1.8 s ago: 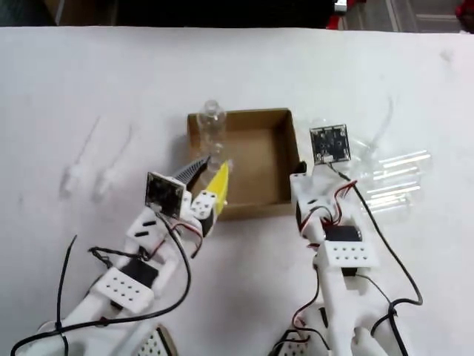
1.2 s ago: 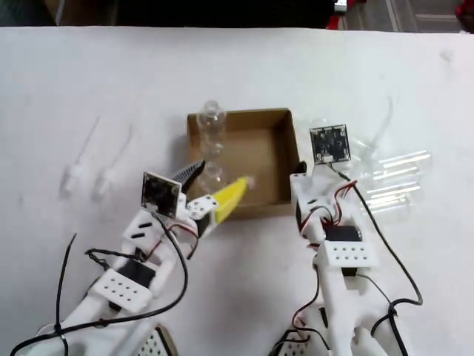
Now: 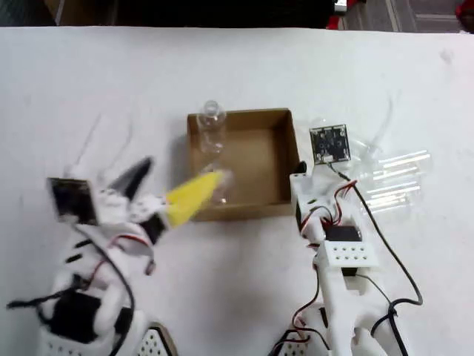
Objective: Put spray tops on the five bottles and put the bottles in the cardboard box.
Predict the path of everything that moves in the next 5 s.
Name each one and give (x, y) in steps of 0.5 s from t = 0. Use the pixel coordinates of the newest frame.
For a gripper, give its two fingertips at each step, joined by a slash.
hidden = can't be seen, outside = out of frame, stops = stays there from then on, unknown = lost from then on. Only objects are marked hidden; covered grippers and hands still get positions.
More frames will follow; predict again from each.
white spray top with tube: hidden hidden hidden (117, 272) (117, 272) (111, 266) (106, 219) (116, 193) (121, 216) (123, 225) (123, 225)
left gripper: (151, 158)/(223, 174) (132, 191)/(196, 193) (113, 225)/(168, 213) (93, 258)/(141, 233) (99, 259)/(132, 240) (93, 244)/(114, 233) (85, 199)/(100, 190) (81, 174)/(118, 148) (89, 176)/(179, 129) (101, 180)/(212, 141) (112, 182)/(218, 155)

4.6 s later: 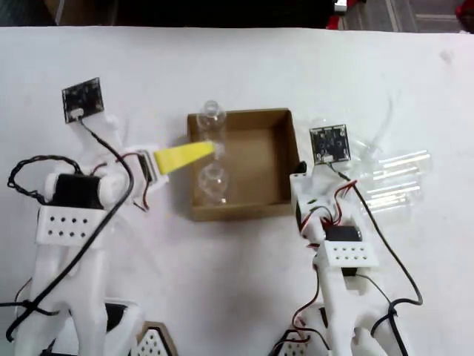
left gripper: (104, 181)/(216, 147) (113, 182)/(218, 157) (93, 182)/(138, 162) (89, 184)/(123, 166) (92, 179)/(122, 170) (97, 177)/(130, 173) (100, 177)/(136, 175) (104, 177)/(139, 176) (107, 178)/(143, 178) stops
right gripper: (303, 162)/(315, 160) (303, 162)/(315, 160) (303, 162)/(352, 159) (302, 162)/(351, 165) (297, 172)/(343, 170) (297, 168)/(343, 170) (297, 164)/(344, 169) stops

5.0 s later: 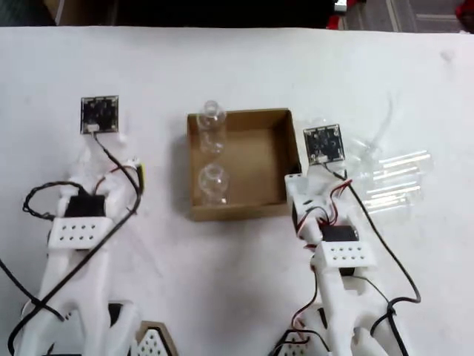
clear plastic bottle: (346, 144) (346, 144) (346, 144) (346, 144) (346, 144) (345, 144) (347, 140) (354, 120) (347, 96) (321, 132) (293, 126)
right gripper: (298, 164)/(345, 169) (317, 152)/(361, 145) (326, 122)/(358, 96) (320, 129)/(349, 104) (314, 137)/(340, 113) (314, 137)/(328, 123) (318, 131)/(329, 120) (331, 95)/(343, 86) (342, 26)/(358, 21) (310, 69)/(334, 66) (280, 73)/(300, 70)

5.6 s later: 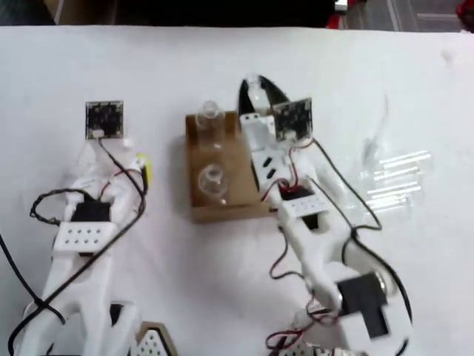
clear plastic bottle: (258, 119) (254, 127) (250, 130) (250, 129) (249, 130) stops
right gripper: (245, 79)/(260, 75) (244, 96)/(258, 92) (239, 102)/(253, 98) (238, 102)/(252, 97) (237, 102)/(252, 98) (239, 98)/(258, 93) (243, 91)/(269, 84) (268, 81)/(300, 74) (339, 134)/(374, 121) (354, 195)/(386, 166) (349, 209)/(373, 170)

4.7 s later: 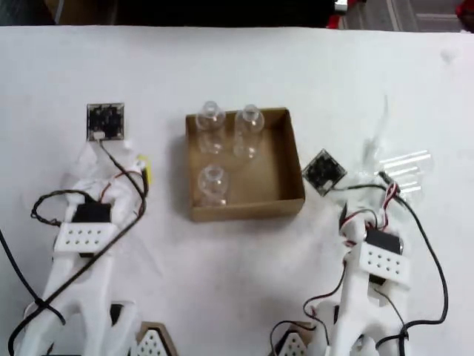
clear plastic bottle: (387, 198) (387, 198) (387, 198) (387, 198) (387, 198) (388, 200) (392, 205) hidden hidden (293, 135) (291, 134)
right gripper: (351, 208)/(381, 174) (348, 209)/(367, 167) (351, 212)/(362, 174) (353, 215)/(357, 180) (354, 214)/(355, 188) (354, 212)/(355, 194) (357, 209)/(358, 195) (359, 188)/(365, 175) (358, 144)/(372, 138) (316, 104)/(333, 102) (286, 93)/(303, 92)

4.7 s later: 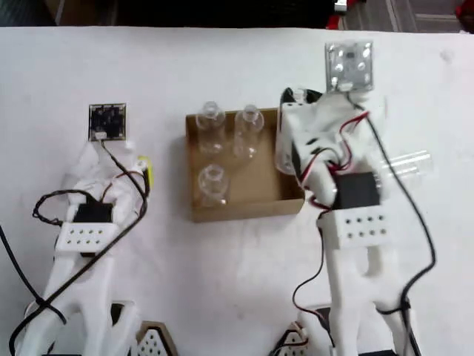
clear plastic bottle: (248, 133) (248, 133) (248, 133) (248, 133) (236, 133) stops
clear plastic bottle: (293, 135) (290, 133) (286, 132) (281, 132) (271, 133) (275, 129) stops
right gripper: (289, 90)/(307, 90) (284, 95)/(300, 94) (279, 97)/(293, 96) (275, 101)/(290, 100) (260, 105)/(274, 103) (267, 99)/(282, 98) (268, 102)/(287, 100) (296, 91)/(321, 89) (329, 95)/(358, 90) (376, 157)/(403, 141) (390, 188)/(416, 167)

